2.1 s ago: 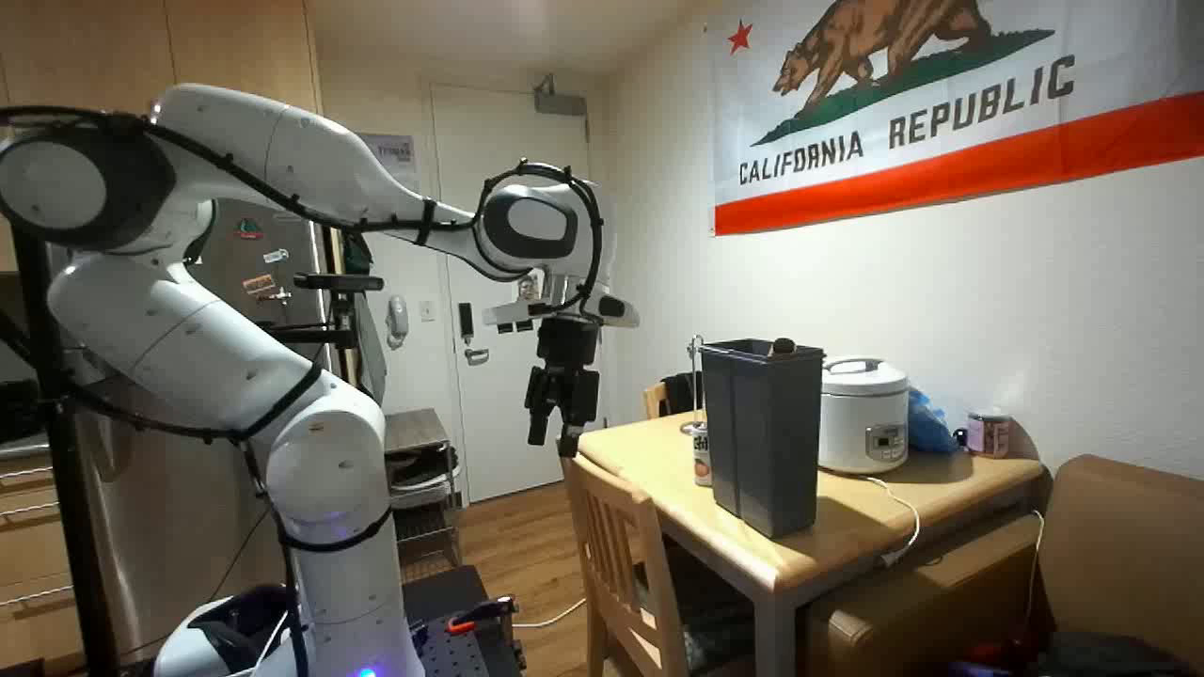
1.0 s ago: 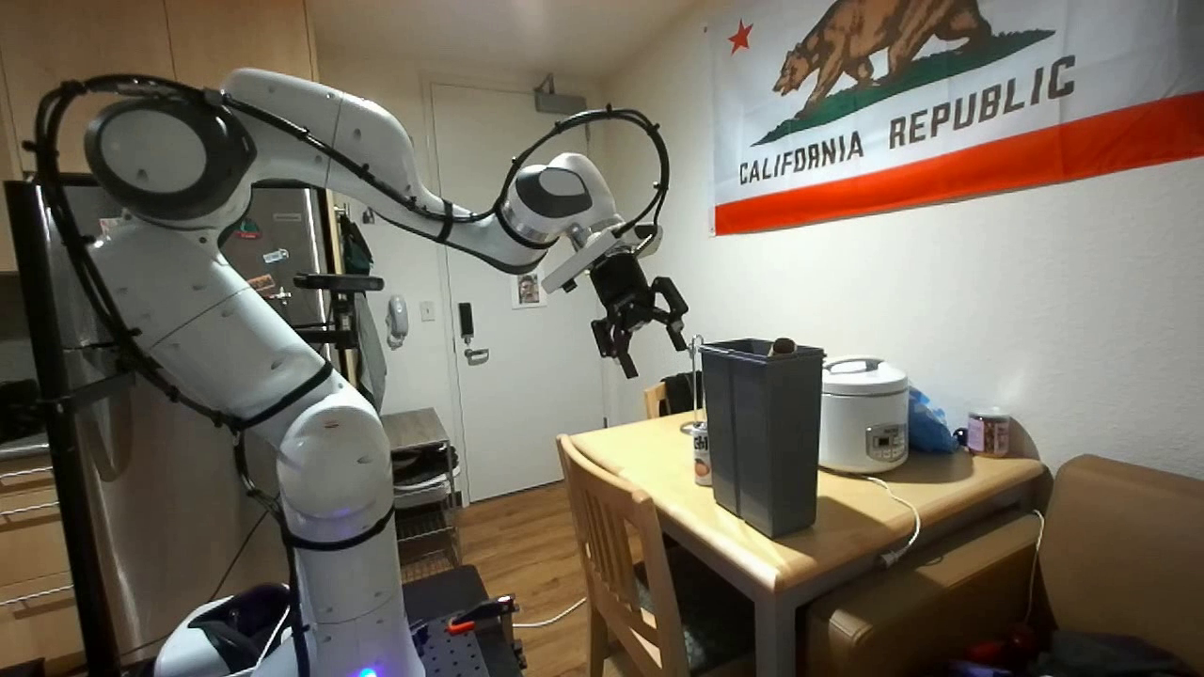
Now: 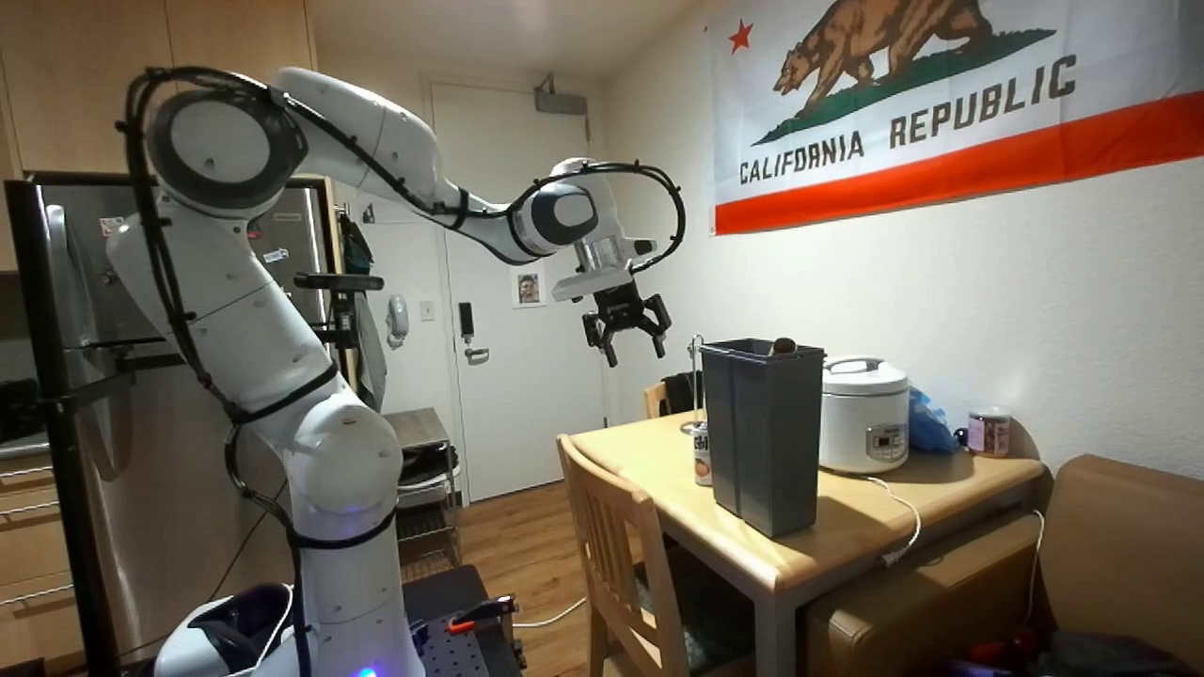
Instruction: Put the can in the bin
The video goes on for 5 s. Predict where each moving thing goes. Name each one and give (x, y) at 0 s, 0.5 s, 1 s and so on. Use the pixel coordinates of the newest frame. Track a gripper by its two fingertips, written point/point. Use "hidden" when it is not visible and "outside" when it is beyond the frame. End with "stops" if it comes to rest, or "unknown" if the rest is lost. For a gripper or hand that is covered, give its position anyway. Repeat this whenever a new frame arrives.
gripper: (660, 355)/(616, 365) (632, 345)/(591, 352) (631, 348)/(590, 354) (612, 335)/(574, 339) (610, 330)/(575, 332) (620, 343)/(585, 347) (636, 362)/(602, 371) (640, 365)/(606, 375) (658, 377)/(624, 388) (691, 392)/(658, 402) (696, 403)/(663, 413)

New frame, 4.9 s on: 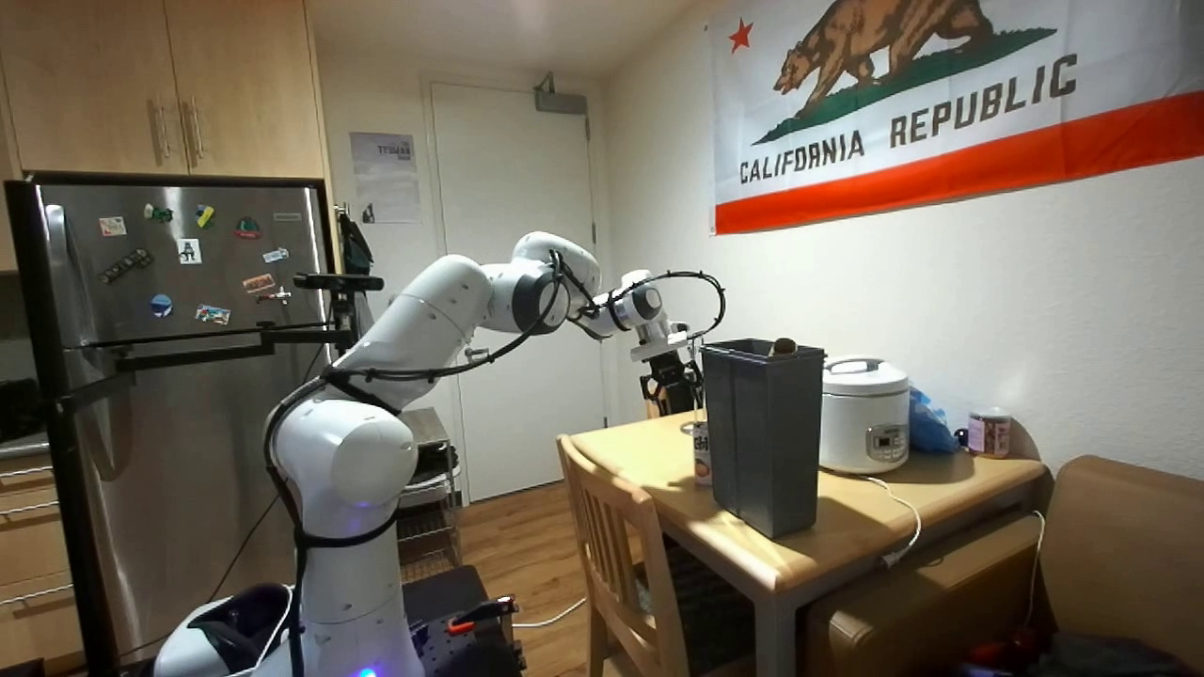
white printed drink can: (705, 455) (705, 455) (705, 455) (705, 455) (705, 455) (705, 455) (705, 455) (704, 453) (705, 444) (705, 418) (704, 373)
gripper: (697, 403)/(663, 413) (696, 405)/(663, 415) (709, 408)/(676, 419) (702, 415)/(669, 425) (704, 422)/(671, 432) (713, 413)/(680, 424) (716, 417)/(683, 427) (716, 434)/(684, 443) (712, 441)/(692, 446) (710, 409)/(691, 416) (707, 359)/(689, 367)

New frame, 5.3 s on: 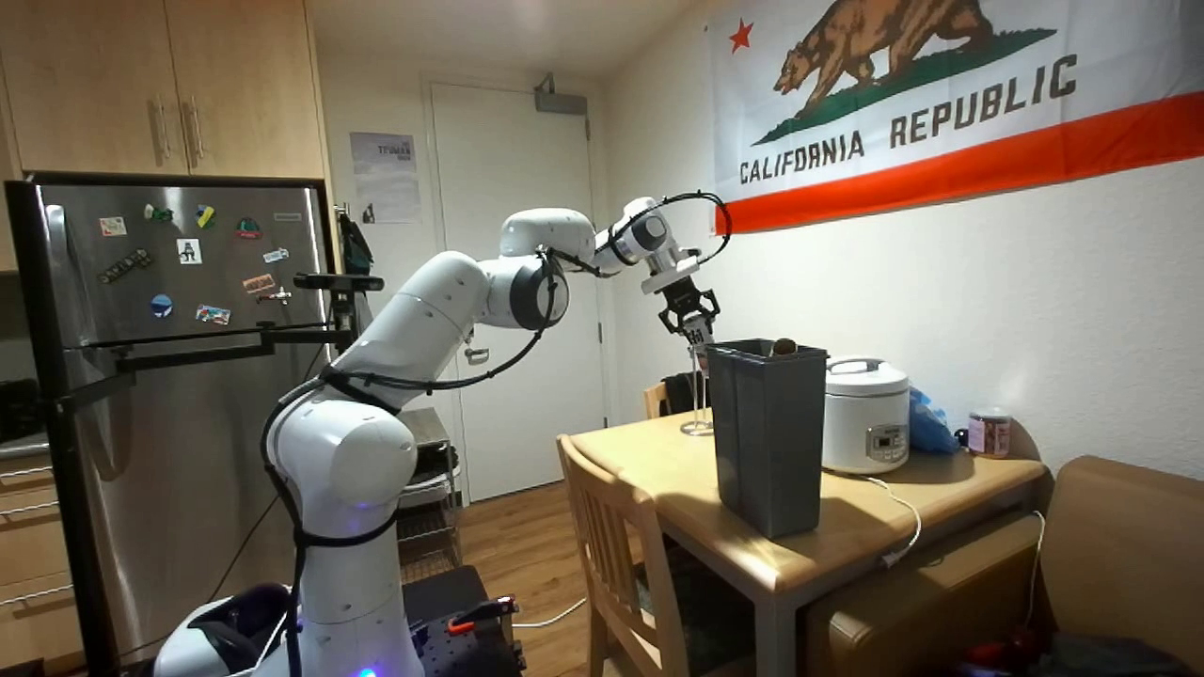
white printed drink can: (704, 344) (701, 319) (698, 293) (703, 285) (722, 310) (742, 335) (740, 350) (738, 358) (747, 361) (755, 361) (760, 361)
gripper: (711, 335)/(692, 344) (719, 313)/(700, 322) (704, 276)/(685, 286) (708, 264)/(688, 275) (728, 290)/(706, 300) (753, 326)/(731, 335) (756, 334)/(734, 343) (748, 348)/(724, 355) (757, 332)/(718, 345) (742, 294)/(703, 310) (690, 291)/(653, 305)

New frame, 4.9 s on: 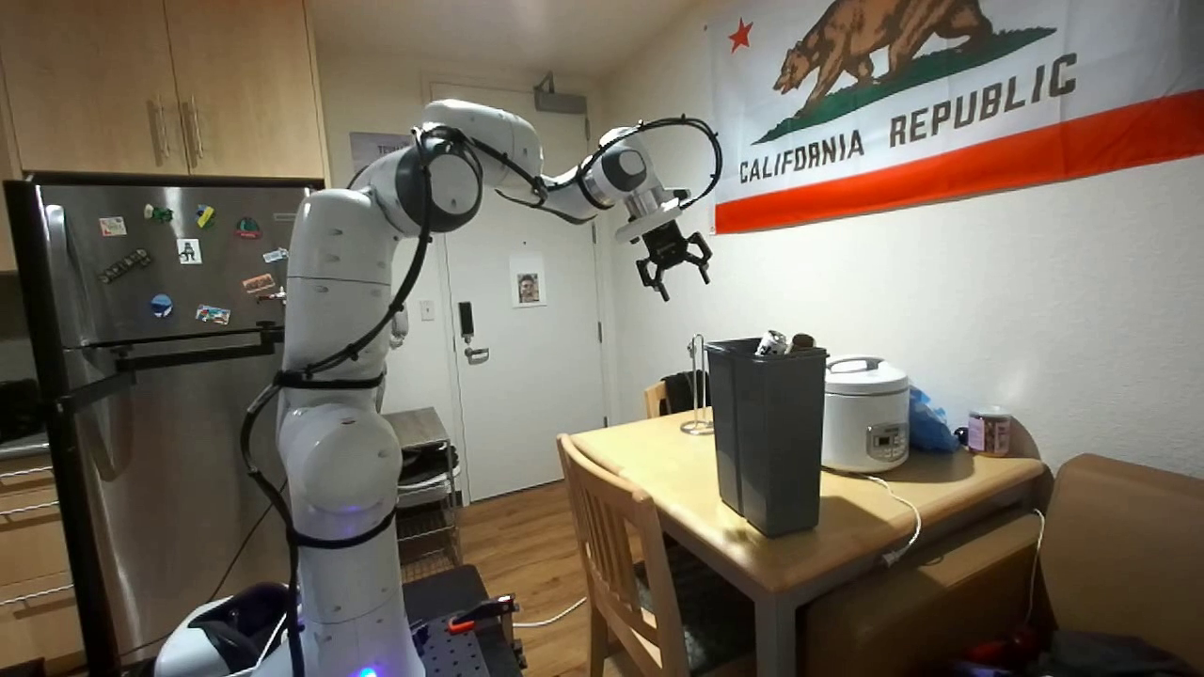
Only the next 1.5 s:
gripper: (706, 284)/(669, 300) (654, 317)/(617, 325) (635, 366)/(599, 366) (625, 410)/(591, 404)

